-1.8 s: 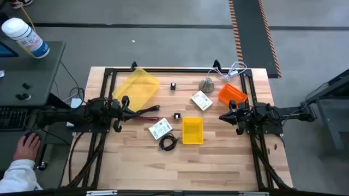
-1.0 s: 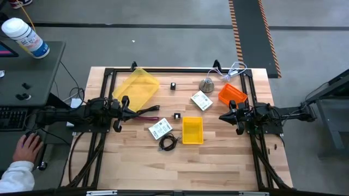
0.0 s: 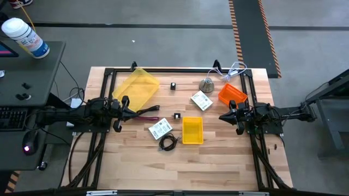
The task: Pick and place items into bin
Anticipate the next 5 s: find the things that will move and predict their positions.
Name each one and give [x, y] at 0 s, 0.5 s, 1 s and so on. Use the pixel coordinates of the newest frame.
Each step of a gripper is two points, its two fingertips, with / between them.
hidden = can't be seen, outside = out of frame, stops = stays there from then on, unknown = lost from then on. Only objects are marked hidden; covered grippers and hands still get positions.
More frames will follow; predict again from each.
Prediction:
robot's left gripper: [139, 116]/[139, 116] [139, 116]/[139, 116] [139, 116]/[139, 116] [139, 115]/[139, 115] [140, 110]/[140, 110] [139, 107]/[139, 107] [139, 101]/[139, 101] [141, 98]/[141, 98] stops
robot's right gripper: [219, 118]/[219, 118] [219, 118]/[219, 118] [219, 118]/[219, 118] [219, 118]/[219, 118] [219, 116]/[219, 116] [220, 105]/[220, 105] [213, 104]/[213, 103] [194, 97]/[195, 96] [189, 100]/[191, 99] [189, 103]/[194, 99] [191, 104]/[198, 98]

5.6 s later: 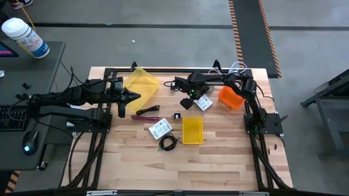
white labeled packet: [202, 101] [200, 101] [198, 102] [193, 97] [202, 93] [220, 91] [232, 97] [236, 97] [234, 97] [232, 97] [230, 98]
robot's right gripper: [191, 105]/[197, 99] [194, 107]/[196, 105] [192, 107]/[192, 107] [186, 97]/[186, 97] [195, 93]/[195, 93] [214, 93]/[214, 93] [228, 99]/[228, 99] [229, 97]/[229, 97] [229, 95]/[230, 95] [228, 96]/[230, 94] [207, 99]/[209, 97]

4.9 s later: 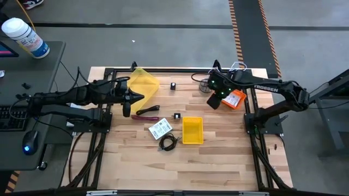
white labeled packet: [160, 128] [160, 128] [160, 128] [160, 128] [162, 129] [162, 130] [162, 128] [166, 120] [170, 109] [172, 107] [173, 107]
robot's left gripper: [144, 97]/[144, 97] [149, 115]/[149, 115] [151, 120]/[153, 122] [151, 125]/[154, 128] [152, 127]/[155, 130] [154, 130]/[155, 130] [153, 128]/[153, 128] [158, 118]/[158, 118] [161, 107]/[161, 107] [163, 106]/[163, 106] [164, 105]/[164, 105]
robot's right gripper: [212, 100]/[213, 98] [203, 94]/[205, 92] [206, 96]/[208, 93] [206, 96]/[208, 93] [206, 96]/[208, 93] [205, 96]/[207, 93] [205, 96]/[207, 93] [200, 101]/[202, 98] [188, 100]/[189, 98] [183, 98]/[185, 96] [180, 102]/[182, 99]

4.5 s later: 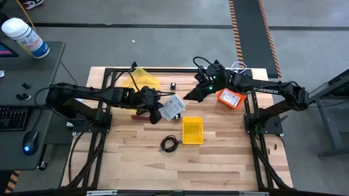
white labeled packet: [172, 107] [173, 107] [173, 108] [174, 106] [195, 90] [222, 81] [232, 83] [231, 90] stops
robot's right gripper: [183, 98]/[185, 96] [180, 102]/[182, 99] [178, 102]/[179, 101] [179, 101]/[179, 101] [195, 87]/[196, 87] [232, 76]/[233, 76] [238, 83]/[238, 84] [237, 88]/[237, 89] stops

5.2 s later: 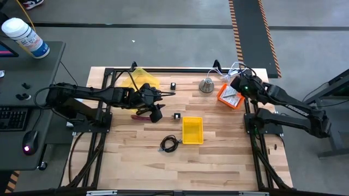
robot's left gripper: [163, 100]/[165, 105] [163, 100]/[165, 105] [163, 100]/[165, 106] [161, 107]/[162, 112] [155, 108]/[156, 113] [154, 108]/[156, 113] [147, 106]/[149, 111] [145, 103]/[147, 108] stops
robot's right gripper: [236, 87]/[237, 88] [234, 86]/[237, 88] [226, 87]/[229, 89] [206, 94]/[209, 93] [193, 101]/[195, 99] [178, 89]/[181, 87] [171, 82]/[175, 80] [167, 84]/[175, 82] [169, 84]/[176, 83] [168, 84]/[175, 84] [172, 85]/[178, 85]

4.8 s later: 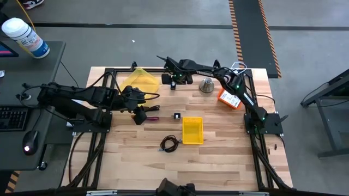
small black block: [173, 86] [175, 87] [176, 88] [176, 90] [176, 89] [177, 89] [177, 89] [178, 89] [178, 89] [183, 94] [189, 99]
robot's right gripper: [169, 84]/[176, 84] [173, 85]/[177, 85] [173, 86]/[178, 86] [173, 88]/[177, 88] [176, 89]/[180, 88] [175, 87]/[179, 86] [172, 87]/[180, 87] [174, 88]/[181, 88] [175, 88]/[179, 88] [177, 90]/[181, 90] [187, 99]/[190, 96]

